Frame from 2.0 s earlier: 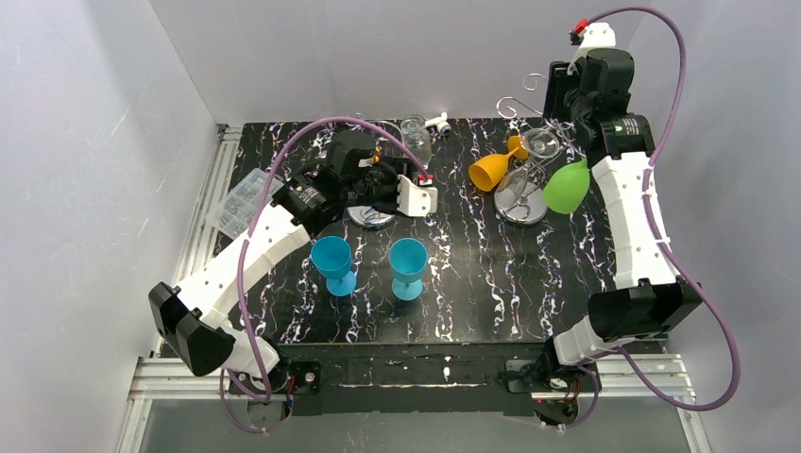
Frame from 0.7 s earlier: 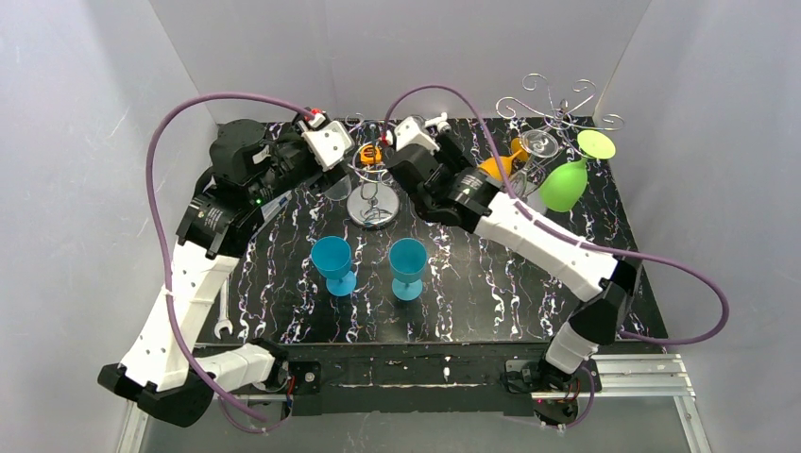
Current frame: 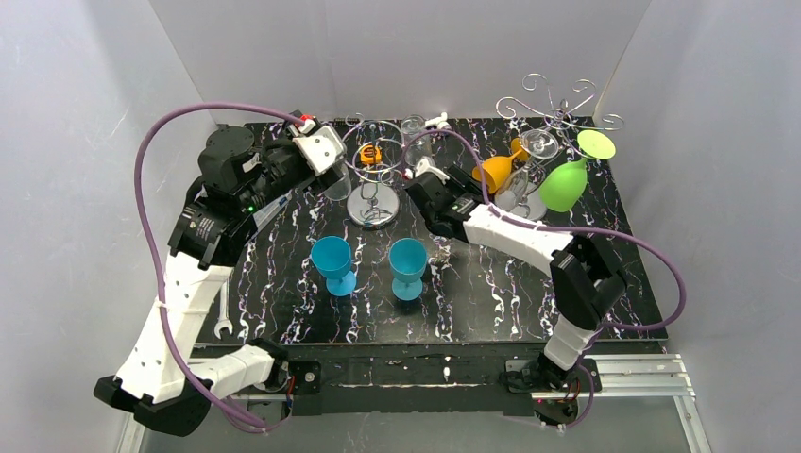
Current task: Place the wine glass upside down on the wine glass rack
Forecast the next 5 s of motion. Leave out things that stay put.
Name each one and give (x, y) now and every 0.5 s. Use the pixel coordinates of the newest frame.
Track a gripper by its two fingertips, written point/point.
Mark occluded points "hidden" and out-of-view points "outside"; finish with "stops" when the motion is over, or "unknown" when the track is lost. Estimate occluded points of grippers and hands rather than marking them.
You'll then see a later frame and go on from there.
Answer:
orange wine glass: (496, 166) (496, 166) (496, 166) (496, 166) (498, 164) (498, 164) (486, 166) (471, 163) (465, 169) (471, 163) (469, 152)
robot's left gripper: (325, 127)/(345, 156) (326, 135)/(345, 163) (331, 145)/(348, 172) (332, 151)/(348, 178) (333, 154)/(350, 181) (334, 154)/(350, 181) (333, 155)/(349, 181) (336, 156)/(352, 183) (338, 153)/(355, 182) (352, 135)/(376, 176) (391, 110)/(403, 149)
robot's right gripper: (471, 201)/(486, 185) (474, 198)/(488, 186) (480, 191)/(494, 180) (481, 186)/(494, 177) (489, 181)/(502, 173) (491, 173)/(498, 169) (491, 168)/(491, 168) (478, 173)/(478, 173) (484, 175)/(484, 175) (505, 169)/(505, 169) (503, 158)/(503, 158)

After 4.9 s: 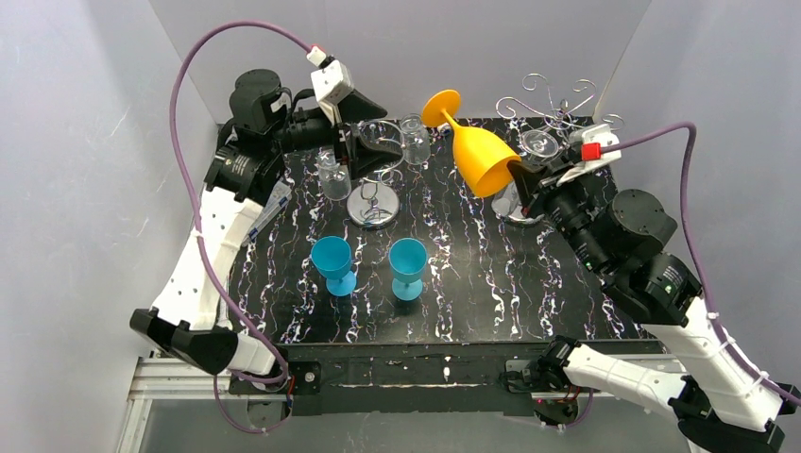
orange wine glass: (476, 151) (444, 154) (436, 151) (423, 155) (418, 158) (412, 161) (408, 168) stops
green wine glass: hidden (573, 176) (573, 176) (573, 176) hidden hidden (573, 176) (573, 176) (565, 176) (559, 174) (548, 169)
clear champagne flute: (523, 171) (523, 171) (523, 171) (523, 171) (523, 171) (523, 171) (523, 171) (523, 171) (515, 166) (510, 166) (503, 154)
chrome glass rack with curled arms: (547, 150) (547, 150) (547, 150) (547, 150) (547, 150) (547, 150) (547, 150) (547, 150) (543, 149) (539, 147) (533, 140)
robot's left gripper: (387, 114)/(401, 153) (395, 112)/(402, 130) (391, 109)/(392, 110) (385, 106)/(386, 108) (384, 101)/(385, 102) (371, 108)/(372, 110) (370, 117)/(370, 120) stops
robot's right gripper: (508, 160)/(508, 160) (476, 159)/(476, 159) (463, 158)/(463, 158) (429, 169)/(445, 159) (455, 178)/(493, 161) (497, 97)/(536, 100) (562, 93)/(589, 99) (558, 91)/(576, 94) (558, 101)/(560, 101) (548, 97)/(548, 97) (558, 104)/(558, 104)

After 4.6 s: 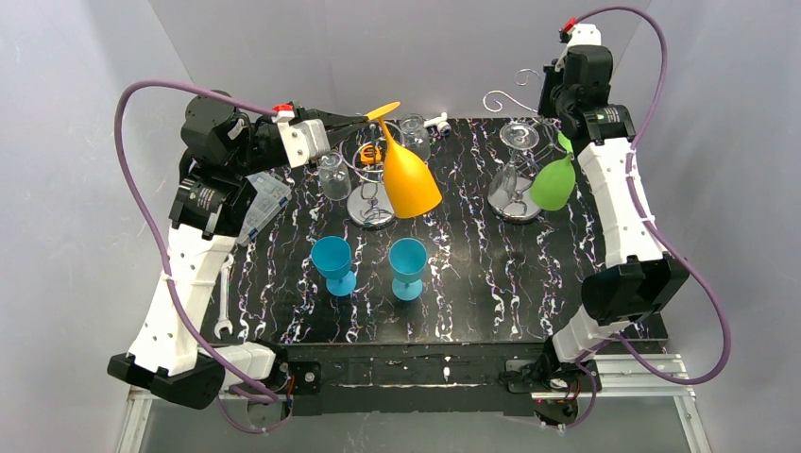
orange wine glass: (407, 169) (406, 174) (405, 178) (404, 183) (404, 184) (404, 187) (404, 189) stops
green wine glass: (558, 174) (545, 168) (532, 161) (519, 155) (499, 173) (483, 168) (498, 157) (515, 148) (503, 147) stops
clear champagne flute: (509, 166) (502, 151) (494, 136) (487, 121) (466, 140) (449, 136) (467, 125) (486, 118) (469, 121) (469, 119) (481, 116)
chrome glass rack with curled arms: (538, 146) (532, 139) (525, 131) (518, 124) (504, 131) (495, 130) (507, 128) (524, 128) stops
robot's left gripper: (369, 119)/(369, 121) (369, 122)/(370, 124) (367, 131)/(368, 133) (367, 132)/(368, 134) (369, 136)/(369, 138) (367, 139)/(367, 141) (367, 141)/(368, 143) stops
robot's right gripper: (546, 97)/(546, 97) (562, 106)/(562, 106) (572, 109)/(572, 109) (558, 83)/(558, 83) (519, 93)/(519, 93) (514, 91)/(514, 91) (533, 85)/(533, 85) (566, 78)/(569, 81) (545, 76)/(559, 90) (538, 71)/(567, 90) (569, 99)/(601, 117)

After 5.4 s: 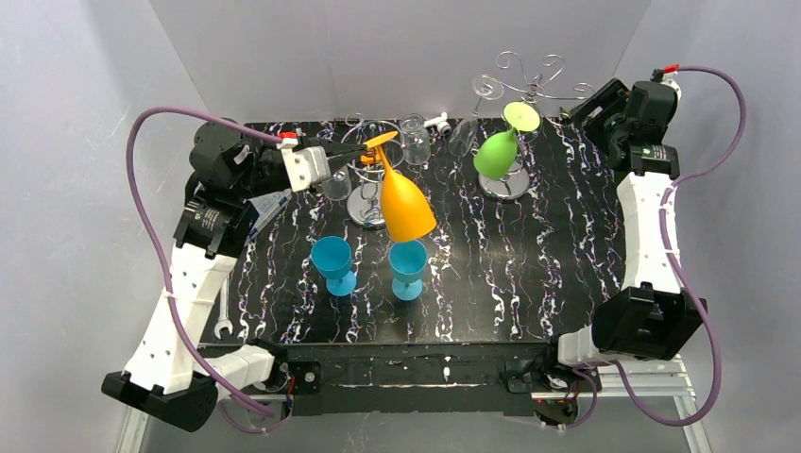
orange wine glass: (403, 195) (403, 195) (402, 197) (402, 199) (402, 201) (402, 203) (401, 204) (401, 205) (400, 206) (410, 209) (419, 212)
green wine glass: (503, 145) (503, 145) (491, 146) (483, 146) (489, 144) (494, 141) (490, 143) (485, 144) (481, 145) (486, 144) (490, 142)
clear champagne flute: (472, 118) (477, 118) (473, 116) (472, 115) (481, 113) (489, 111) (491, 113) (494, 115) (496, 116) (505, 116) (514, 115)
chrome glass rack with curled arms: (523, 129) (523, 129) (521, 133) (520, 137) (523, 138) (526, 139) (527, 144) (529, 149) (531, 154) (534, 155) (537, 157)
robot's left gripper: (367, 147)/(368, 149) (367, 148)/(368, 150) (367, 148)/(367, 150) (365, 152)/(366, 154) (365, 152)/(366, 154) (366, 154)/(366, 156) (366, 154)/(366, 157) (366, 157)/(366, 159) (366, 158)/(366, 160) (366, 159)/(367, 161) (379, 158)/(380, 160)
robot's right gripper: (573, 110)/(594, 131) (559, 107)/(566, 119) (547, 116)/(550, 123) (542, 126)/(544, 132) (550, 101)/(564, 135) (580, 106)/(590, 138) (576, 103)/(583, 122) (575, 113)/(575, 113) (578, 135)/(578, 135) (582, 142)/(578, 166) (578, 152)/(587, 189)

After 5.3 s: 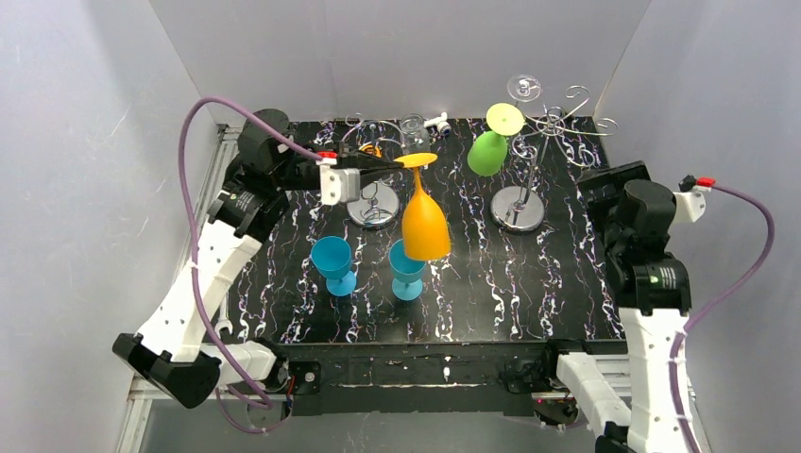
orange wine glass: (424, 214) (454, 221) (472, 204) (490, 196) (512, 197) (538, 196) (546, 187) (539, 179) (532, 170) (555, 177) (577, 184)
robot's left gripper: (405, 166)/(405, 168) (443, 187)/(442, 188) (463, 174)/(462, 176) (482, 167)/(482, 168) (494, 160)/(493, 168) (464, 130)/(463, 188) (422, 160)/(423, 215) (418, 166)/(418, 221) (416, 169)/(415, 224) stops
robot's right gripper: (587, 174)/(603, 210) (542, 189)/(571, 200) (492, 230)/(511, 216) (486, 228)/(506, 206) (493, 222)/(512, 205) (518, 222)/(546, 217) (526, 201)/(556, 199) (514, 190)/(542, 188) (511, 185)/(537, 184) (533, 187)/(562, 189) (553, 198)/(583, 206)

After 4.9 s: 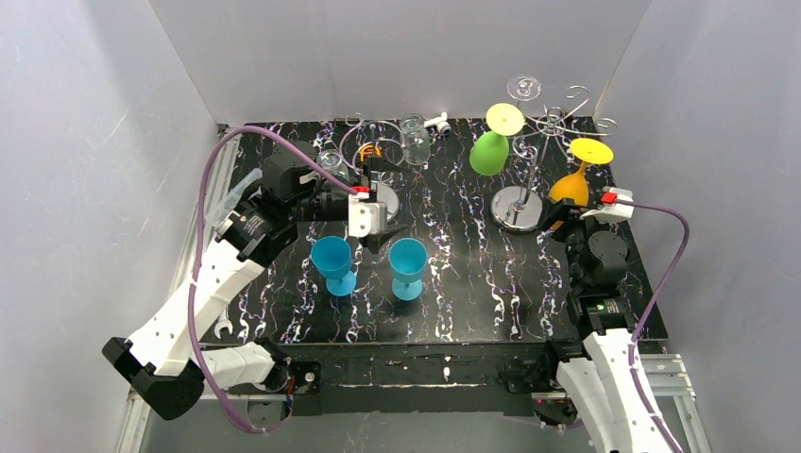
robot's left gripper: (411, 172)/(410, 225) (407, 172)/(407, 225) (407, 172)/(407, 225) (407, 171)/(407, 224) (408, 170)/(408, 223) (408, 170)/(408, 223) (409, 171)/(408, 225) (484, 165)/(478, 198) (526, 176)/(522, 186) (536, 157)/(531, 171) (536, 153)/(533, 162)
robot's right gripper: (549, 197)/(579, 204) (561, 197)/(591, 207) (550, 188)/(579, 196) (544, 184)/(573, 188) (549, 191)/(578, 197) (546, 198)/(580, 209) (551, 197)/(587, 208) (557, 160)/(595, 171) (568, 113)/(604, 132) (589, 114)/(619, 139) (597, 123)/(617, 147)

